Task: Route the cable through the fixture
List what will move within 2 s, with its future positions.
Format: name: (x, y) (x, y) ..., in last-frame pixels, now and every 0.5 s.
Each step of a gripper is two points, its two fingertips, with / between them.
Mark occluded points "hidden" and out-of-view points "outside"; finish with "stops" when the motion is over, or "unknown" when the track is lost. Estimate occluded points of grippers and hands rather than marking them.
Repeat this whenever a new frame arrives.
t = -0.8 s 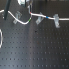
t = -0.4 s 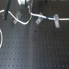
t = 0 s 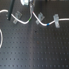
white cable with colored bands: (31, 17) (32, 17) (33, 17) (32, 17) (32, 17)
robot gripper: (32, 13)/(34, 12) (39, 12)/(40, 11) (42, 11)/(44, 10) (40, 10)/(42, 10) (38, 11)/(40, 10)

